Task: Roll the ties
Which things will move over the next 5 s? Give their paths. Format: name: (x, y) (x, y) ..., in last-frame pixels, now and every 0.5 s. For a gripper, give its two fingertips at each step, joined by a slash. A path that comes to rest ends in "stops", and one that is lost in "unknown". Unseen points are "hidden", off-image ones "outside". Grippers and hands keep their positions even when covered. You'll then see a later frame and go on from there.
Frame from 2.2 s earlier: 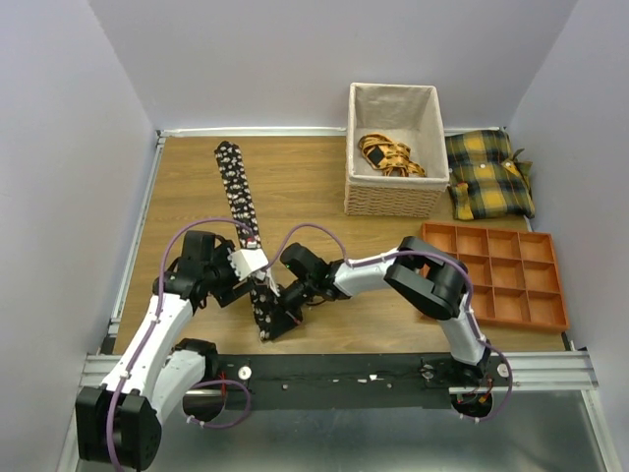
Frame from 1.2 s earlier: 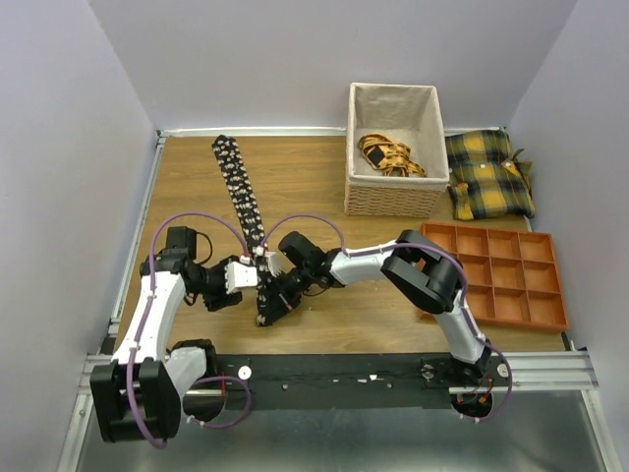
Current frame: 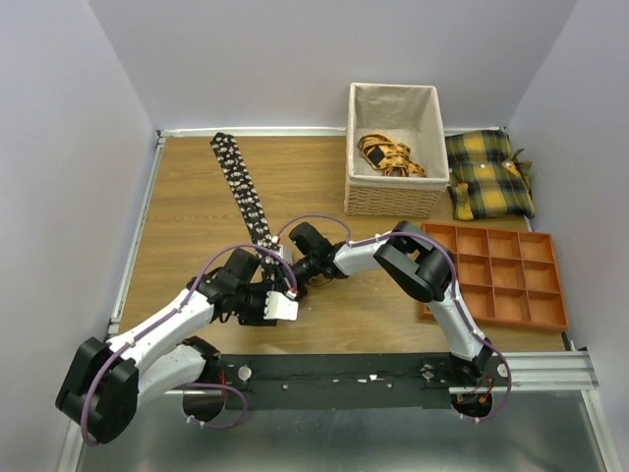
robot's left gripper: (270, 301)/(267, 320) (271, 303)/(269, 314) (271, 305)/(269, 313) (273, 311)/(272, 318) stops
robot's right gripper: (271, 312)/(271, 312) (272, 311)/(273, 311) (275, 307)/(279, 307) (300, 306)/(304, 303) (293, 329)/(294, 317) (280, 329)/(282, 315) (271, 328)/(272, 314) (270, 324)/(271, 309) (274, 321)/(274, 307) (277, 318)/(278, 303) (275, 318)/(275, 310)

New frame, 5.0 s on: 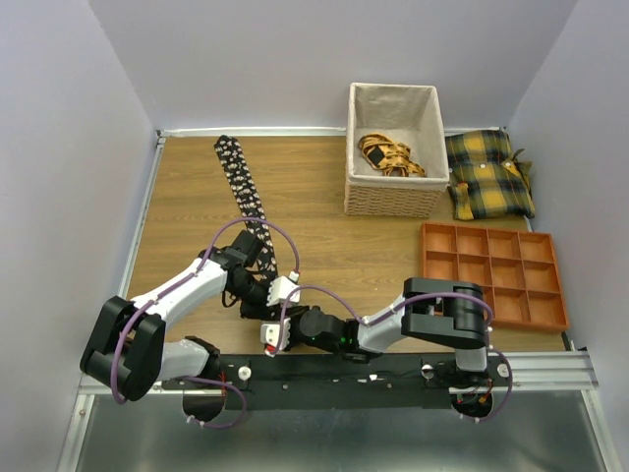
black floral tie: (255, 226) (254, 229) (253, 234) (251, 240) (251, 233) (250, 232) (250, 228) (249, 222) (249, 218) stops
robot's left gripper: (272, 314)/(271, 321) (273, 297)/(270, 326) (261, 287)/(262, 319) (252, 274)/(257, 305) (245, 259)/(253, 289) (227, 258)/(236, 278) (238, 276)/(241, 297) (249, 288)/(249, 319) (253, 297)/(251, 320) (257, 296)/(255, 311) (255, 303)/(255, 307)
robot's right gripper: (275, 318)/(275, 310) (279, 319)/(279, 319) (278, 324)/(278, 324) (275, 333)/(275, 333) (272, 319)/(272, 319) (268, 322)/(268, 322) (269, 318)/(269, 318) (265, 318)/(265, 318) (262, 309)/(262, 309) stops

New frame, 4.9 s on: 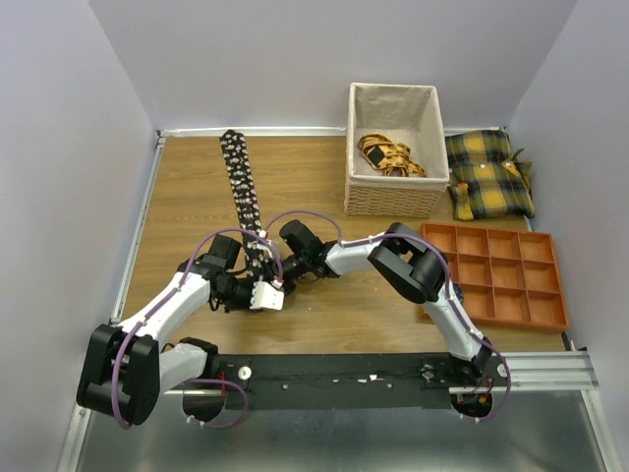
black floral tie: (249, 216) (249, 218) (249, 221) (250, 222) (250, 222) (250, 222) (250, 222) (250, 222) (250, 223) (250, 229) (252, 234)
robot's left gripper: (255, 302)/(254, 308) (256, 308)/(255, 311) (266, 302)/(266, 305) (266, 304)/(266, 307) (266, 304)/(266, 307) (265, 303)/(265, 306) (266, 305)/(266, 308) (266, 305)/(266, 308) (266, 305)/(266, 308) (265, 289)/(263, 320) (252, 281)/(254, 313)
robot's right gripper: (260, 307)/(260, 307) (273, 299)/(279, 295) (284, 323)/(285, 304) (270, 311)/(272, 290) (263, 320)/(262, 301) (263, 316)/(264, 299) (267, 313)/(269, 295) (264, 312)/(265, 295) (264, 309)/(264, 302) (265, 318)/(266, 312) (269, 324)/(270, 320)

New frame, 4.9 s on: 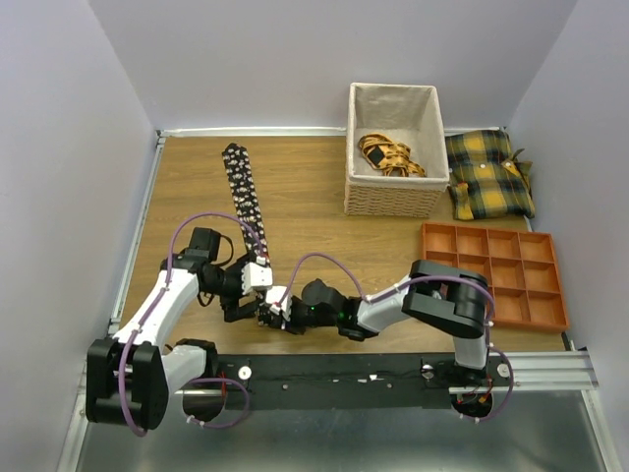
black floral tie: (252, 235) (253, 230) (250, 225) (250, 223) (250, 221) (251, 222) (251, 226) stops
robot's left gripper: (254, 283)/(256, 314) (250, 287)/(250, 316) (259, 289)/(258, 318) (262, 288)/(261, 311) (264, 292)/(262, 312) (263, 299)/(262, 308) (264, 305)/(263, 312) stops
robot's right gripper: (270, 324)/(270, 319) (270, 316)/(271, 313) (267, 309)/(268, 308) (267, 306)/(268, 305) (265, 305)/(267, 305) (266, 305)/(271, 304) (292, 309)/(296, 299) (278, 314)/(279, 312) (285, 317)/(285, 317) (279, 306)/(279, 306) (272, 306)/(272, 306)

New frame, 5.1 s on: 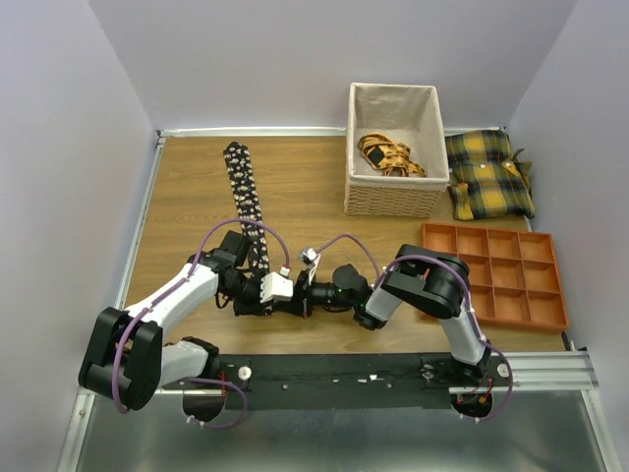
robot's right gripper: (273, 307)/(273, 307) (268, 306)/(268, 306) (274, 309)/(274, 309) (269, 307)/(269, 307) (264, 305)/(264, 305) (281, 316)/(284, 308) (277, 321)/(279, 303) (267, 315)/(269, 296) (273, 323)/(273, 305) (267, 319)/(267, 302) (269, 318)/(269, 305)

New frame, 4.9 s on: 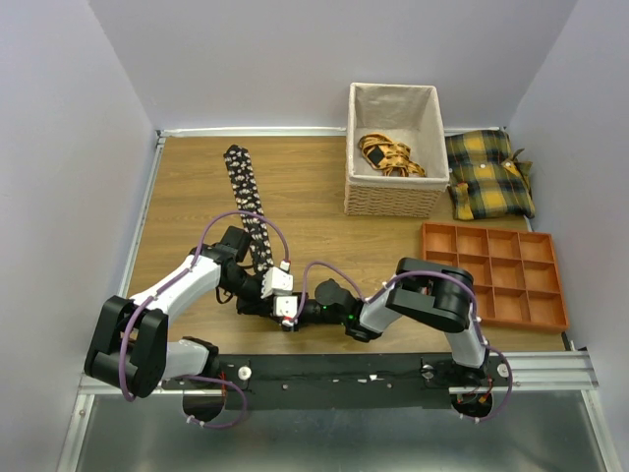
robot's left gripper: (270, 309)/(269, 315) (269, 310)/(269, 315) (270, 298)/(268, 321) (260, 288)/(262, 319) (254, 280)/(255, 311) (250, 281)/(252, 311) (262, 286)/(262, 317) (272, 287)/(270, 312) (274, 295)/(272, 311) (273, 298)/(272, 310) (274, 303)/(273, 312)
robot's right gripper: (269, 319)/(269, 305) (268, 316)/(269, 306) (267, 317)/(267, 313) (265, 324)/(266, 320) (266, 321)/(267, 318) (269, 319)/(270, 317) (271, 308)/(272, 307) (274, 307)/(275, 307) (275, 306)/(276, 306) (275, 303)/(279, 305) (287, 300)/(289, 300)

